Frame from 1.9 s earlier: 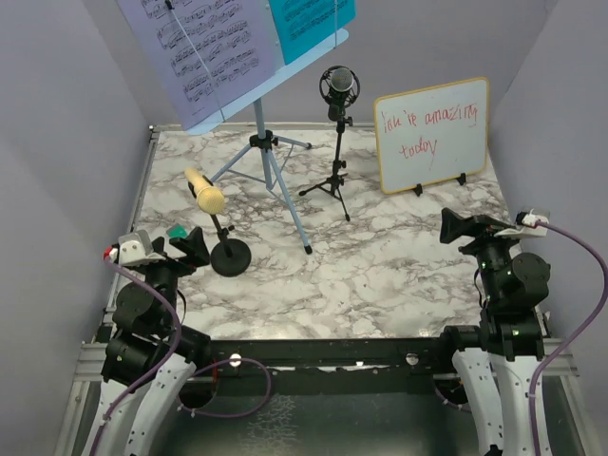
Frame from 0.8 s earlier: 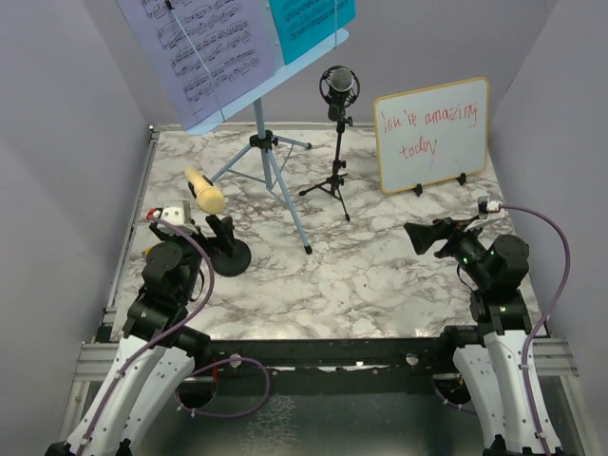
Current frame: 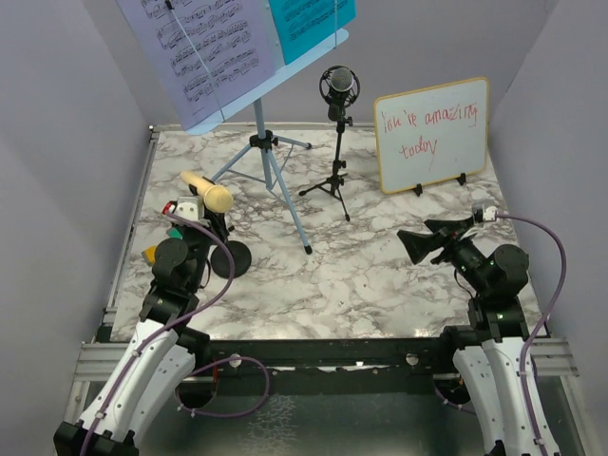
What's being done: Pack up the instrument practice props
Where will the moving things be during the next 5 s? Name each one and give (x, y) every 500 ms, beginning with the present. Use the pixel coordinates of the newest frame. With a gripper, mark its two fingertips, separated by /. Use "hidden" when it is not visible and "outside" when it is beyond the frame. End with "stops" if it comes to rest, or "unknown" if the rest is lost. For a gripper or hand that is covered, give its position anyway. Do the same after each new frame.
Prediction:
cream microphone: (208, 192) (229, 202) (252, 192) (309, 196) (333, 197) (336, 196) stops
black round-base microphone stand: (227, 246) (244, 248) (275, 255) (320, 256) (331, 250) stops
robot's left gripper: (212, 204)/(224, 205) (236, 208)/(244, 211) (270, 206)/(276, 211) (332, 216)/(336, 223) (347, 211)/(351, 218) (345, 206)/(350, 216) (331, 198)/(343, 215) (335, 204)/(349, 217) (339, 208)/(346, 214) stops
robot's right gripper: (400, 230)/(426, 220) (397, 235)/(419, 224) (387, 242)/(403, 230) (380, 247)/(391, 238) (371, 250)/(382, 241) (357, 256)/(369, 243) (356, 245)/(368, 238) (356, 234)/(365, 240) (346, 235)/(352, 245) (341, 236)/(344, 243) (343, 237)/(344, 242)

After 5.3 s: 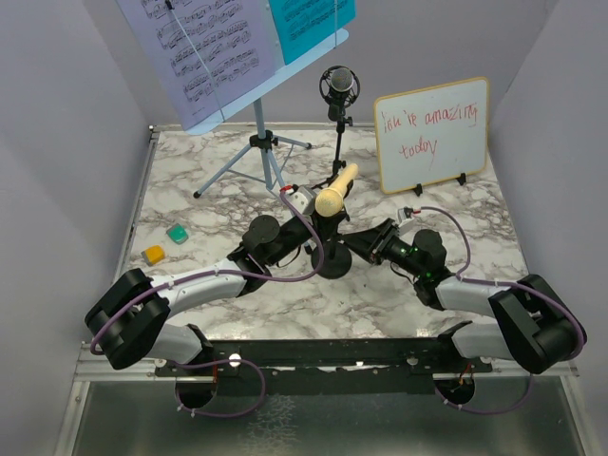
cream microphone: (335, 192) (335, 191) (340, 192) (342, 193) (342, 194) (342, 195) (343, 196) (344, 196) (346, 196) (346, 192) (347, 188)
robot's right gripper: (343, 237)/(344, 241) (342, 240)/(344, 240) (348, 253)/(348, 252) (350, 243)/(359, 242) (348, 238)/(354, 246) (349, 234)/(352, 241) (348, 235)/(350, 240) (349, 237)/(351, 242) (348, 238)/(350, 243) (346, 239)/(348, 240) (343, 239)/(344, 239)

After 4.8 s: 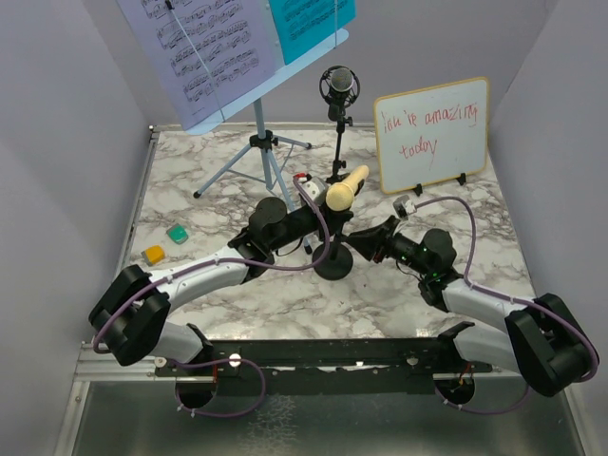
cream microphone: (347, 189) (347, 188) (340, 196) (336, 198) (336, 196) (337, 196) stops
robot's right gripper: (346, 239)/(348, 237) (347, 238)/(352, 232) (351, 240)/(357, 244) (346, 241)/(350, 246) (345, 239)/(346, 243) (345, 237)/(347, 242) (345, 238)/(346, 240) (344, 241)/(347, 238) (344, 242)/(348, 236) (348, 244)/(353, 234) (345, 239)/(346, 235)

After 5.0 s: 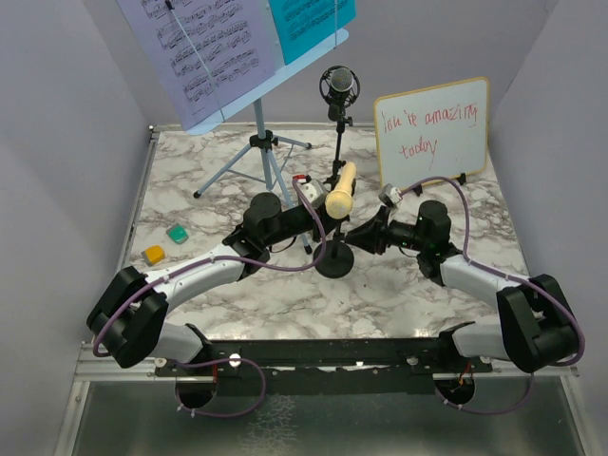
cream microphone: (341, 193) (341, 190) (338, 189) (337, 190) (336, 191) (336, 207) stops
robot's left gripper: (346, 213)/(349, 218) (346, 211)/(349, 215) (342, 211)/(345, 215) (342, 211)/(344, 215) (342, 212)/(344, 216) (336, 227)/(339, 231) stops
robot's right gripper: (345, 239)/(346, 236) (344, 237)/(345, 236) (338, 239)/(339, 237) (337, 240)/(337, 238) (329, 257)/(331, 243) (343, 250)/(366, 232) (343, 237)/(359, 235) (340, 238)/(346, 238) (337, 238)/(340, 238) (335, 239)/(337, 237) (333, 241)/(335, 237)

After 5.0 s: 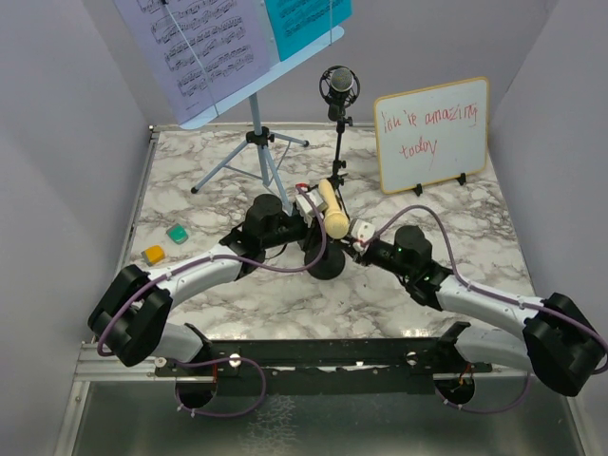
cream microphone: (333, 210) (332, 209) (330, 209) (329, 212) (328, 211) (329, 211) (331, 210) (332, 217) (333, 220) stops
robot's left gripper: (334, 229)/(336, 233) (333, 228)/(335, 231) (331, 228)/(334, 231) (325, 228)/(330, 235) (317, 230)/(325, 242) (318, 222)/(327, 234) (320, 216)/(330, 228) (321, 214)/(330, 224) (323, 216)/(332, 228) stops
robot's right gripper: (333, 241)/(335, 237) (332, 241)/(332, 238) (331, 239)/(332, 236) (327, 240)/(328, 237) (326, 239)/(327, 236) (325, 241)/(328, 236) (324, 243)/(329, 236) (320, 261)/(334, 241) (333, 253)/(357, 234) (341, 242)/(357, 238) (335, 238)/(344, 239)

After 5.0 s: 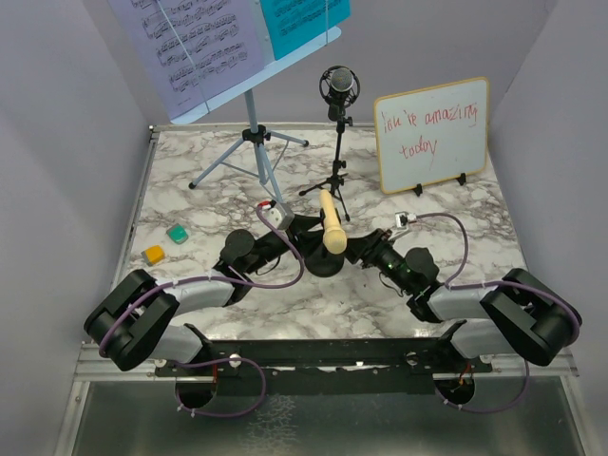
robot's left gripper: (323, 220)/(332, 231) (323, 220)/(331, 231) (323, 220)/(332, 232) (326, 221)/(330, 225) (329, 224)/(333, 229) (315, 221)/(327, 237) (291, 226)/(309, 235) (280, 194)/(306, 198) (302, 192)/(328, 203) (312, 210)/(336, 229) (300, 207)/(323, 230)
robot's right gripper: (335, 238)/(343, 239) (332, 239)/(334, 238) (331, 238)/(333, 237) (325, 242)/(332, 238) (337, 243)/(353, 229) (330, 246)/(349, 230) (320, 239)/(338, 224) (318, 234)/(332, 222) (319, 226)/(326, 220) stops

